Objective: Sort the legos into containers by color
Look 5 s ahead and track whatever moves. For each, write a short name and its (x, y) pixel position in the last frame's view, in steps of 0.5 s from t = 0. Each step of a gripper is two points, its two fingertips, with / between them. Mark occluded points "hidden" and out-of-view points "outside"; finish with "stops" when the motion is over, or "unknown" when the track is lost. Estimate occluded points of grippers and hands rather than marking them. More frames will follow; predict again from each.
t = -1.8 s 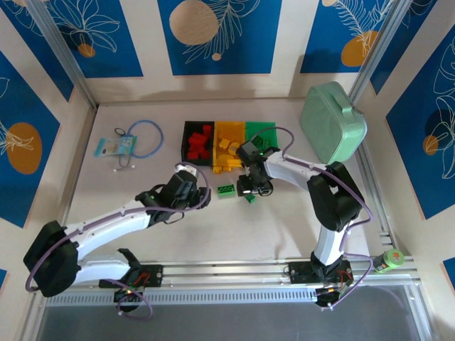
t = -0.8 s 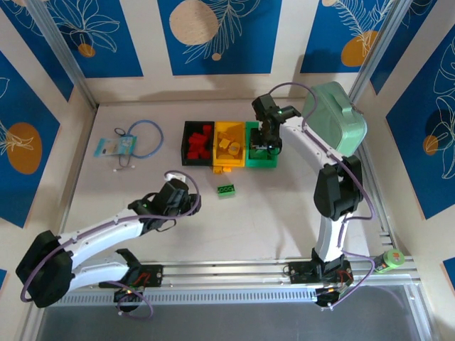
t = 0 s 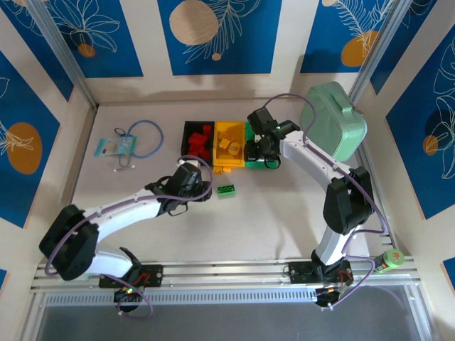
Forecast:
yellow lego brick: (217, 170) hidden hidden hidden hidden hidden hidden hidden (223, 136) hidden hidden
green bin: (261, 144) (261, 144) (258, 134) stops
robot's left gripper: (190, 187)/(206, 187) (201, 168)/(215, 168) (202, 165)/(216, 164) (207, 168)/(221, 168) (211, 171)/(223, 171) (213, 171)/(220, 171) (222, 142)/(230, 142) (214, 134)/(229, 136) (188, 153)/(204, 154) (165, 185)/(181, 184) (160, 194)/(176, 192)
robot's right gripper: (251, 157)/(263, 157) (247, 161)/(252, 161) (246, 148)/(250, 148) (249, 159)/(258, 160) (255, 168)/(263, 170) (259, 171)/(267, 172) (264, 178)/(272, 180) (262, 178)/(271, 181) (236, 168)/(252, 170) (224, 166)/(237, 165) (227, 169)/(234, 168)

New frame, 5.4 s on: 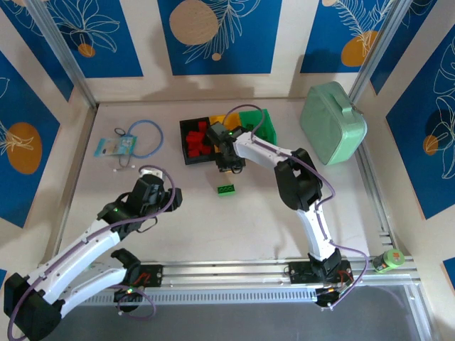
long green lego brick: (226, 190) (226, 190) (226, 190) (226, 190) hidden hidden hidden hidden hidden hidden (262, 140)
yellow lego brick: (228, 168) hidden hidden (225, 142) stops
robot's left gripper: (160, 194)/(177, 192) (160, 193)/(177, 192) (175, 197)/(192, 199) (208, 192)/(225, 198) (219, 187)/(236, 195) (219, 184)/(234, 193) (223, 182)/(235, 189) (232, 166)/(244, 171) (250, 125)/(262, 128) (251, 122)/(266, 125) (244, 118)/(262, 123)
robot's right gripper: (228, 169)/(234, 168) (219, 133)/(231, 132) (226, 144)/(244, 143) (253, 152)/(274, 155) (264, 167)/(284, 172) (267, 169)/(288, 175) (270, 170)/(290, 176) (274, 172)/(294, 178) (290, 179)/(310, 189) stops

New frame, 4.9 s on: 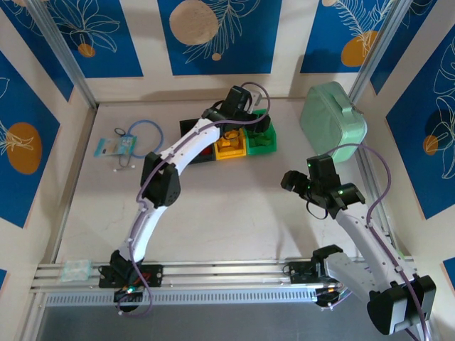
robot's left gripper: (248, 117)/(265, 122) (213, 119)/(235, 126) (151, 147)/(179, 152) (123, 173)/(150, 173) (119, 175)/(145, 170) (115, 175)/(141, 168) (132, 167)/(158, 167) (129, 161)/(154, 160) stops
robot's right gripper: (288, 181)/(308, 190) (288, 175)/(308, 181) (290, 168)/(317, 170) (292, 180)/(318, 181) (292, 171)/(317, 172) (291, 169)/(315, 170) (289, 158)/(313, 158) (293, 156)/(317, 158) stops

